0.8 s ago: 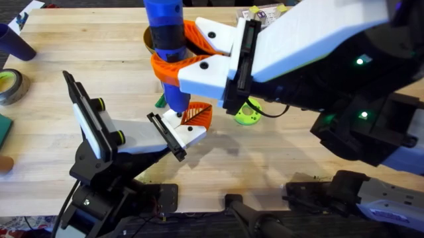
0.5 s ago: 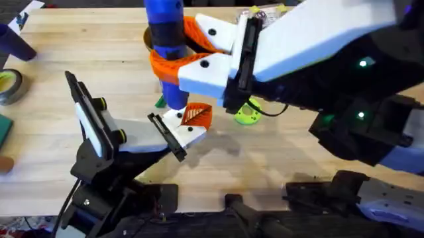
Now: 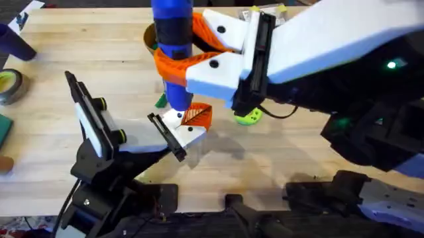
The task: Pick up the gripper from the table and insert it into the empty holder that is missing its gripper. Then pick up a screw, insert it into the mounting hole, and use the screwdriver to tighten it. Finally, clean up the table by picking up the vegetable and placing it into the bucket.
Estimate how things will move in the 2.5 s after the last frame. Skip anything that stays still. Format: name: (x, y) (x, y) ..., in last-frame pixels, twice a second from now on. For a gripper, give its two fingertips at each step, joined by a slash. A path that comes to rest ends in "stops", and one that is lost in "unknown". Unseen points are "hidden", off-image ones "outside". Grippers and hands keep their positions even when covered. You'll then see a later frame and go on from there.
blue electric screwdriver: (175, 46) (170, 52) (169, 53) (167, 53) (166, 55) (165, 56)
right gripper: (156, 54)/(172, 20) (154, 61)/(167, 29) (152, 62)/(165, 29) (150, 62)/(164, 29) stops

